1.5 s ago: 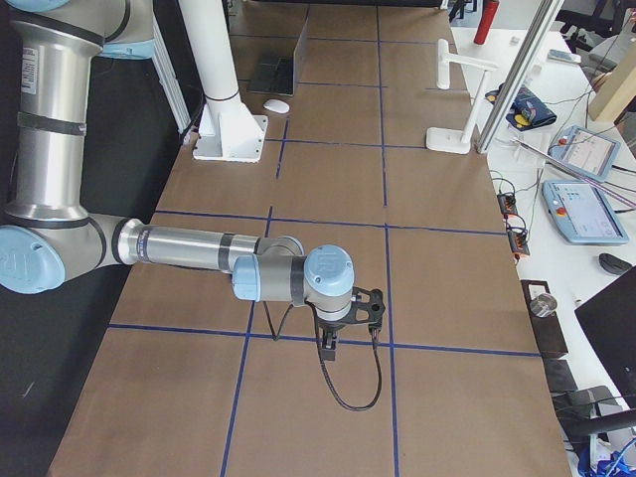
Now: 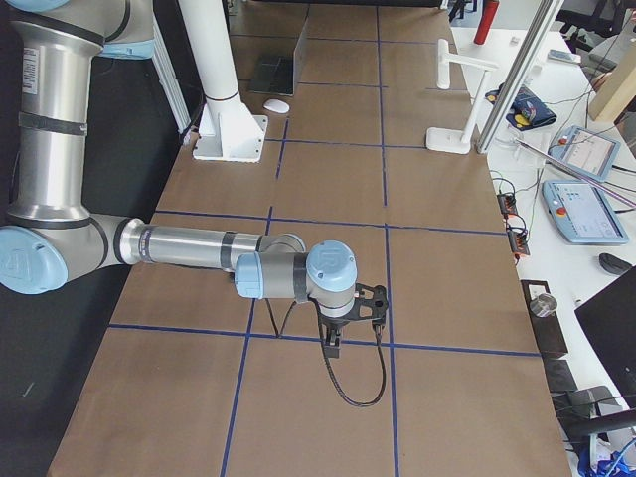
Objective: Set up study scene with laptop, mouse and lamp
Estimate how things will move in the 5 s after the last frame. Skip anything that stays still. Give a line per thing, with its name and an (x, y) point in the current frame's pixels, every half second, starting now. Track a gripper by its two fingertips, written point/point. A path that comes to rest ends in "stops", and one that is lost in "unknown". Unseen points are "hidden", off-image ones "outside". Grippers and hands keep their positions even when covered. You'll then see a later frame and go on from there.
robot's left gripper: outside outside outside outside outside outside (305, 6)/(322, 12) (304, 15)/(323, 20) (298, 25)/(317, 30) (290, 33)/(309, 38) (288, 38)/(302, 41)
robot's right gripper: (340, 312)/(336, 348) (344, 308)/(341, 344) (347, 307)/(345, 343) (345, 311)/(343, 348) (345, 312)/(342, 348) (346, 306)/(343, 342) (348, 301)/(345, 338) stops

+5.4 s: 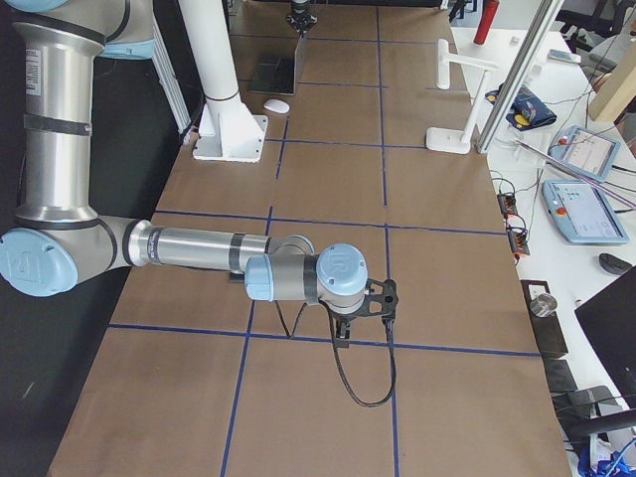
grey laptop: (280, 68) (296, 67) (312, 67) (336, 81) (360, 96) (367, 111) (365, 125) (364, 136) stops
robot's left gripper: (301, 35)/(303, 35) (312, 26)/(312, 26) (329, 25)/(330, 25) (359, 32)/(360, 32) (380, 45)/(381, 45) (387, 67)/(388, 67) (384, 86)/(385, 86) (383, 96)/(385, 95) (375, 91)/(393, 89) (362, 74)/(386, 74) (341, 55)/(361, 59)
robot's right gripper: (348, 300)/(345, 336) (348, 298)/(345, 335) (345, 301)/(341, 338) (344, 302)/(340, 338) (343, 302)/(340, 339) (342, 302)/(338, 339) (342, 303)/(337, 339) (342, 303)/(337, 339) (342, 301)/(338, 338) (346, 293)/(343, 329) (350, 261)/(346, 293)

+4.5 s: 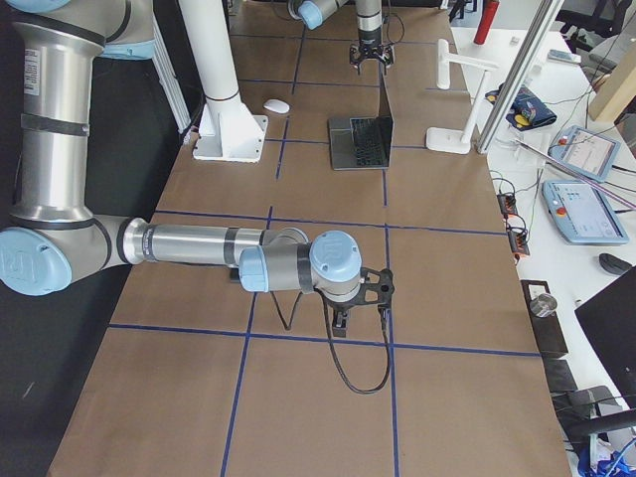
black mouse pad: (260, 263) (260, 263) (260, 263) (260, 263) (260, 263) (260, 263) (261, 263) (262, 261) (263, 259) (283, 237) (304, 213)
robot's left gripper: (360, 72)/(384, 72) (340, 53)/(358, 58) (327, 50)/(342, 56) (323, 49)/(337, 55) (320, 50)/(334, 56) stops
robot's right gripper: (347, 290)/(344, 326) (350, 258)/(346, 290) (328, 237)/(324, 264) (292, 242)/(288, 268) (272, 252)/(268, 277) (267, 259)/(262, 284) (264, 266)/(259, 290) (261, 276)/(259, 282) (262, 274)/(262, 275) (285, 237)/(285, 238) (304, 210)/(304, 211)

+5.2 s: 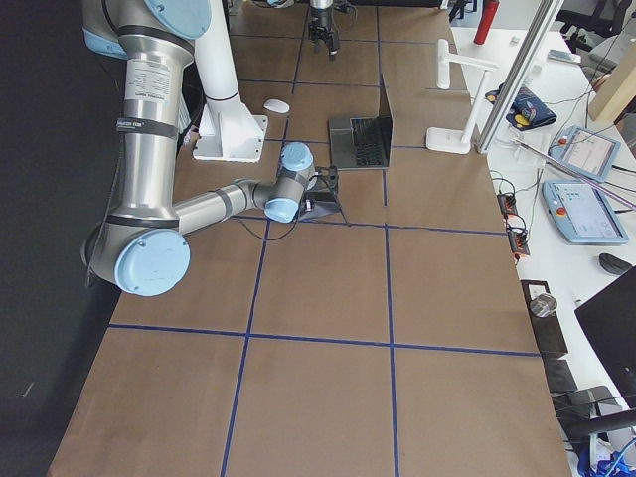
black mouse pad: (313, 203) (334, 189) (349, 181) (353, 185) (353, 188) stops
robot's left gripper: (318, 52)/(332, 60) (318, 52)/(332, 60) (318, 52)/(332, 59) (318, 51)/(331, 58) (318, 51)/(331, 58) (317, 52)/(331, 60) (307, 59)/(316, 70) (293, 73)/(296, 84) (277, 82)/(276, 94) (274, 90)/(272, 102) (275, 97)/(273, 109)
robot's right gripper: (313, 201)/(313, 202) (336, 179)/(336, 179) (352, 178)/(352, 178) (353, 185)/(353, 185) (353, 187)/(353, 188) (355, 175)/(354, 193) (364, 173)/(362, 194) (375, 179)/(373, 200) (375, 183)/(378, 203) stops

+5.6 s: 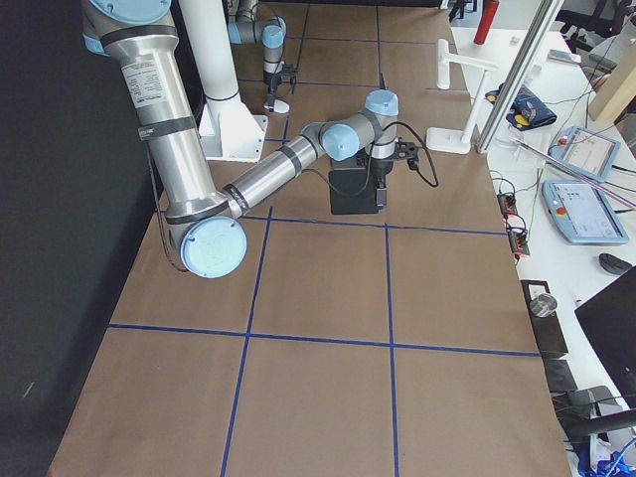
white computer mouse: (276, 105) (277, 105) (283, 105) (297, 102) (314, 119) (328, 140) hidden hidden hidden hidden hidden
robot's left gripper: (274, 99)/(272, 111) (273, 103)/(272, 111) (278, 99)/(277, 107) (290, 93)/(290, 102) (307, 118)/(307, 127) (329, 150)/(330, 160) (340, 166)/(341, 176) (348, 170)/(349, 180) (350, 171)/(351, 181) (350, 166)/(352, 181) (356, 157)/(360, 170)
robot's right gripper: (376, 188)/(379, 208) (377, 188)/(380, 209) (377, 188)/(380, 209) (378, 186)/(381, 207) (378, 198)/(383, 221) (374, 221)/(381, 245) (370, 228)/(377, 254) stops

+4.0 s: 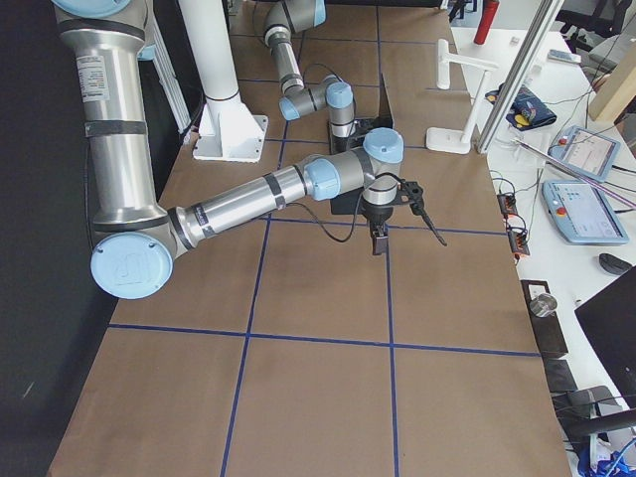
robot's left gripper: (350, 170)/(351, 181) (350, 166)/(353, 180) (356, 155)/(360, 168) (345, 125)/(348, 136) (334, 91)/(335, 102) (341, 61)/(337, 72) (351, 29)/(347, 39) (359, 5)/(355, 14) outside outside outside
robot's right gripper: (371, 227)/(377, 253) (371, 228)/(377, 254) (372, 228)/(378, 254) (372, 231)/(377, 257) (367, 244)/(371, 271) (359, 258)/(361, 286) (336, 282)/(337, 315) (327, 294)/(325, 329) stops

